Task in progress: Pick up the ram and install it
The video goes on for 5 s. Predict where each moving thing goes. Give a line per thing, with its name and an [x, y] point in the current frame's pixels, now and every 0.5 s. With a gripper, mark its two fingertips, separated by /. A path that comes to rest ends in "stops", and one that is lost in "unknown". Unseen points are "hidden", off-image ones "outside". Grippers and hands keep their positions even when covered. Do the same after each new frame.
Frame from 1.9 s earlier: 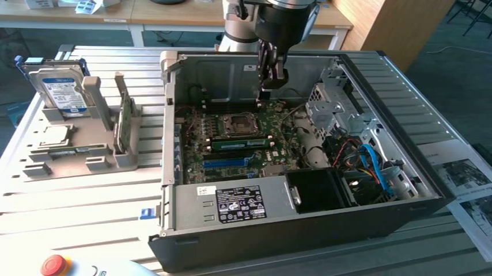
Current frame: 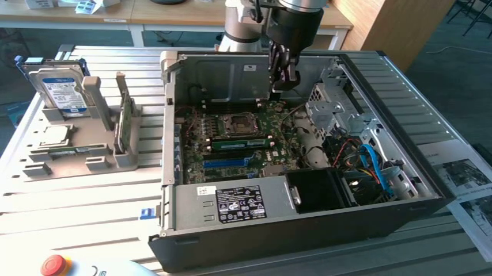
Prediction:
gripper: [272, 99]/[272, 100] [275, 100]/[275, 100] [276, 101]/[276, 101] [275, 103]/[275, 103] [275, 106]/[275, 106] [274, 108]/[274, 108] [273, 110]/[273, 110] [273, 112]/[273, 112] [272, 114]/[272, 114] [272, 116]/[272, 116] [271, 118]/[271, 118]

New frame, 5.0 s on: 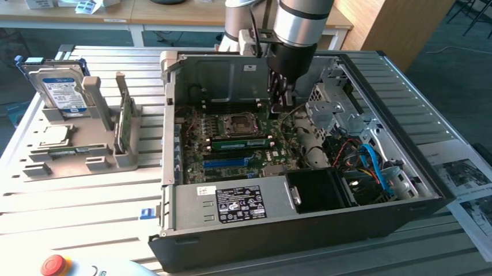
gripper: [271, 118]/[271, 118] [271, 120]/[271, 120] [270, 122]/[270, 122] [270, 124]/[270, 124] [269, 125]/[269, 125] [269, 126]/[269, 126] [269, 127]/[269, 128] [268, 129]/[268, 129] [268, 130]/[268, 130] stops

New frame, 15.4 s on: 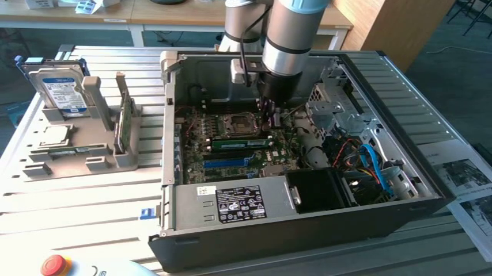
gripper: [263, 135]/[263, 135] [258, 135]/[258, 135] [253, 136]/[253, 136] [250, 136]/[250, 136] [246, 135]/[246, 135] [242, 135]/[242, 135] [238, 134]/[238, 134] stops

